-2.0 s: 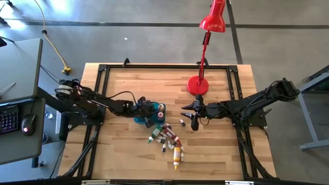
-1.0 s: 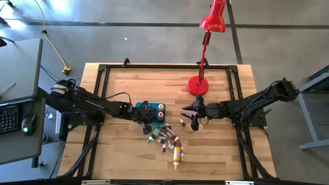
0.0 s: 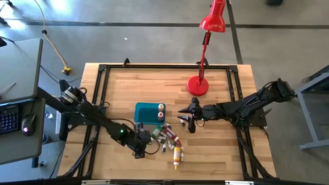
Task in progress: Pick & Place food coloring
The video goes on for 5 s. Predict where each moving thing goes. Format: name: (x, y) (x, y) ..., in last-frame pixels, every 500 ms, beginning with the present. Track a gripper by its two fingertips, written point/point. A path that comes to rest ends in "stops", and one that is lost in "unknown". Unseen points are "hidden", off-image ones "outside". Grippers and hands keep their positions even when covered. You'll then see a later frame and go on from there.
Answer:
large green food coloring bottle: (155, 134) (155, 134) (155, 134) (157, 132) (153, 132) (147, 121) (147, 111) (149, 110) (151, 109) (153, 108) (155, 108)
robot's left gripper: (149, 140)/(149, 143) (151, 134)/(153, 140) (152, 137)/(154, 142) (153, 134)/(155, 138) (147, 134)/(148, 137) (139, 118)/(139, 122) (143, 105)/(141, 108) (148, 105)/(145, 106) (152, 106)/(147, 106) (157, 102)/(151, 102) (157, 101)/(151, 101)

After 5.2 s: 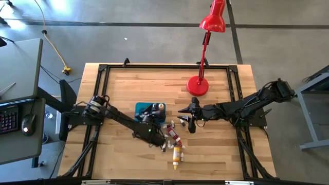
robot's left gripper: (158, 104)/(153, 104) (150, 123)/(147, 129) (146, 134)/(143, 140) (157, 149)/(152, 154) (149, 142)/(145, 148) (140, 135)/(137, 142) (137, 134)/(134, 141) (137, 133)/(134, 140) (139, 129)/(137, 136) (140, 128)/(138, 136) (141, 129)/(140, 136)
robot's right gripper: (177, 117)/(178, 112) (177, 119)/(178, 114) (177, 126)/(177, 121) (180, 136)/(179, 130) (173, 168)/(171, 163) (170, 163)/(168, 159) (167, 164)/(165, 160) (176, 167)/(173, 163) (178, 168)/(174, 165) (179, 168)/(173, 164) (181, 168)/(175, 164)

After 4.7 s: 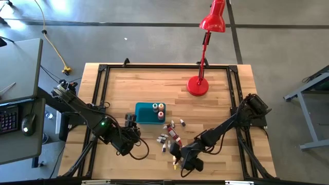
large yellow food coloring bottle: (176, 157) (176, 157) (173, 154) (166, 150) (161, 130) (168, 116) (173, 120) (173, 125) (173, 125) (170, 122) (166, 119)
robot's left gripper: (140, 128)/(139, 136) (141, 129)/(140, 136) (141, 129)/(139, 136) (141, 129)/(139, 136) (139, 120)/(141, 127) (129, 124)/(132, 131) (145, 116)/(149, 123) (166, 121)/(168, 129) (172, 121)/(172, 130) (172, 121)/(172, 126) (169, 119)/(169, 123)
robot's right gripper: (182, 168)/(175, 164) (179, 162)/(173, 159) (176, 155)/(171, 152) (171, 156)/(167, 153) (162, 130)/(162, 126) (168, 118)/(170, 113) (169, 123)/(169, 117) (171, 129)/(170, 123) (172, 130)/(170, 124) (172, 128)/(171, 123) (170, 126)/(169, 118)

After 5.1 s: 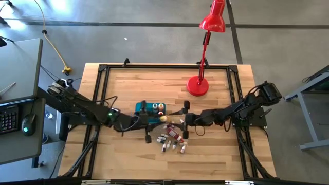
large yellow food coloring bottle: (165, 119) (151, 118) (153, 114) stops
robot's left gripper: (165, 116)/(166, 120) (153, 115)/(154, 118) (158, 112)/(159, 115) (156, 109)/(158, 112) (150, 111)/(153, 113) (154, 110)/(156, 112) (154, 109)/(157, 113) (158, 109)/(162, 114) (163, 124)/(163, 131) (176, 132)/(174, 138) (179, 135)/(176, 140)
robot's right gripper: (169, 123)/(170, 115) (169, 120)/(171, 112) (169, 121)/(170, 113) (169, 121)/(170, 113) (169, 123)/(170, 114) (169, 123)/(170, 115) (169, 123)/(170, 115) (169, 125)/(170, 117) (173, 124)/(173, 116) (195, 124)/(197, 118) (196, 125)/(198, 119)

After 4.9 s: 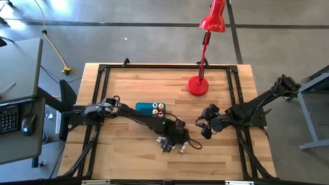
large red food coloring bottle: hidden hidden hidden hidden hidden (145, 115) (145, 107) (148, 104) (151, 105) stops
robot's left gripper: (180, 135)/(177, 141) (177, 134)/(174, 139) (174, 135)/(172, 139) (175, 136)/(173, 140) (165, 119)/(164, 123) (150, 112)/(151, 116) (147, 101)/(150, 105) (150, 99)/(153, 102) (154, 100)/(156, 102) stops

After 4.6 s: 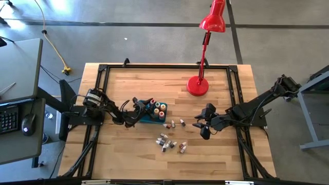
robot's left gripper: (153, 99)/(156, 102) (152, 98)/(156, 102) (150, 95)/(155, 99) (145, 108)/(147, 110) (147, 111)/(147, 111) (149, 109)/(149, 109) (155, 109)/(155, 109) (153, 100)/(153, 100) (146, 100)/(146, 100) (135, 107)/(135, 107) (134, 106)/(134, 106)
robot's right gripper: (193, 125)/(194, 118) (193, 125)/(194, 118) (193, 125)/(194, 118) (193, 125)/(194, 118) (192, 124)/(194, 118) (192, 124)/(194, 118) (192, 122)/(194, 115) (186, 123)/(188, 117) (174, 120)/(175, 113) (162, 127)/(162, 123) (155, 121)/(155, 121)

